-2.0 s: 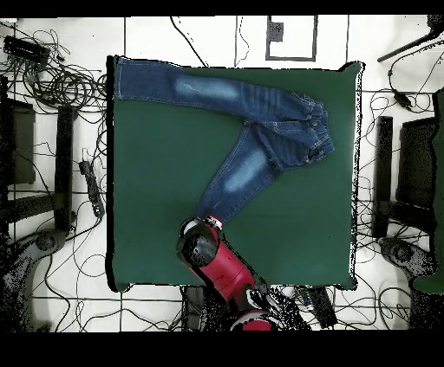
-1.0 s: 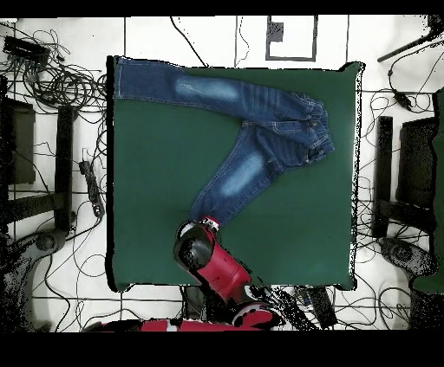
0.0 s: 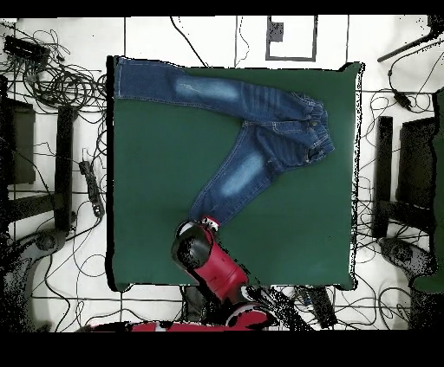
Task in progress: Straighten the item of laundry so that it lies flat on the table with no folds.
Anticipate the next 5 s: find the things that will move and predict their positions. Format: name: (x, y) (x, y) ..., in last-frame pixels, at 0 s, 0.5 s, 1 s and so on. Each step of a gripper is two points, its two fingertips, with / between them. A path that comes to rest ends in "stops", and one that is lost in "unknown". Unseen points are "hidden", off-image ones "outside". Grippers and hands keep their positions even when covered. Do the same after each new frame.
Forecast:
blue denim jeans: (232, 136) (232, 136) (232, 136) (231, 135) (230, 134) (229, 132) (227, 131) (226, 129) (225, 128) (223, 127) (220, 126)
gripper: (208, 230)/(208, 230) (208, 230)/(208, 230) (208, 230)/(208, 230) (207, 229)/(207, 229) (191, 219)/(191, 219) (184, 211)/(184, 211) (182, 198)/(182, 198) (177, 186)/(177, 186) (173, 182)/(173, 182) (161, 180)/(161, 180) (149, 176)/(149, 176)

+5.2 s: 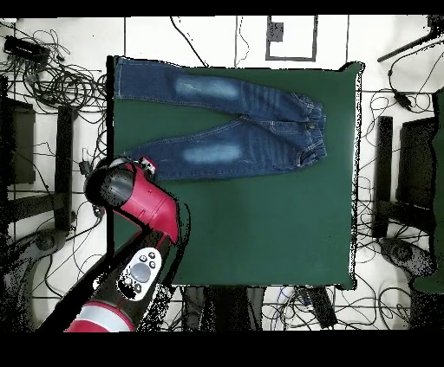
gripper: (147, 172)/(147, 172) (151, 166)/(141, 175) (158, 162)/(148, 172) (205, 153)/(194, 161) (254, 157)/(242, 165) (287, 173)/(275, 181) (294, 185)/(283, 194) (295, 182)/(285, 191) (306, 177)/(295, 187) (320, 167)/(310, 178) (331, 171)/(321, 181)

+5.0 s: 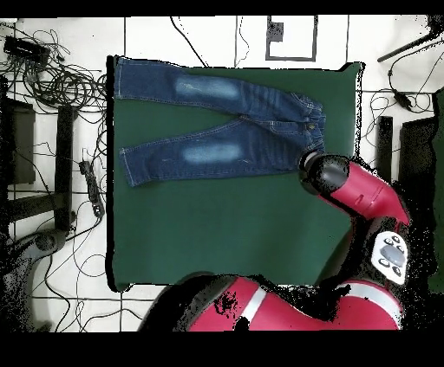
gripper: (331, 171)/(321, 181) (325, 165)/(315, 175) (312, 156)/(302, 166) (307, 147)/(297, 157) (306, 146)/(297, 156) (301, 145)/(293, 154) (295, 151)/(295, 151) (292, 153)/(292, 153) (285, 166)/(285, 166) (290, 171)/(290, 171) (290, 172)/(290, 172)

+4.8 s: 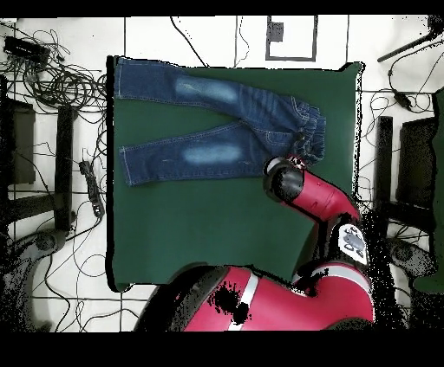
gripper: (290, 171)/(290, 171) (290, 173)/(290, 173) (290, 176)/(290, 176) (290, 181)/(290, 181) (289, 184)/(289, 184) (289, 184)/(289, 184) (297, 184)/(288, 194) (296, 186)/(288, 196) (302, 208)/(293, 218) (325, 208)/(315, 218) (358, 179)/(347, 189)

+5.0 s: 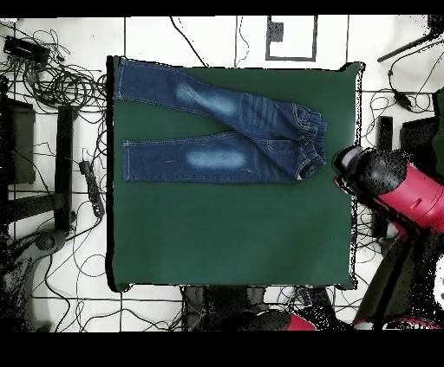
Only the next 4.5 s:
gripper: (361, 172)/(349, 183) (361, 139)/(348, 150) (353, 128)/(341, 138) (340, 124)/(329, 134) (329, 118)/(318, 128) (324, 109)/(314, 120) (315, 103)/(305, 114) (304, 113)/(294, 124) (314, 126)/(304, 137) (327, 135)/(316, 146)

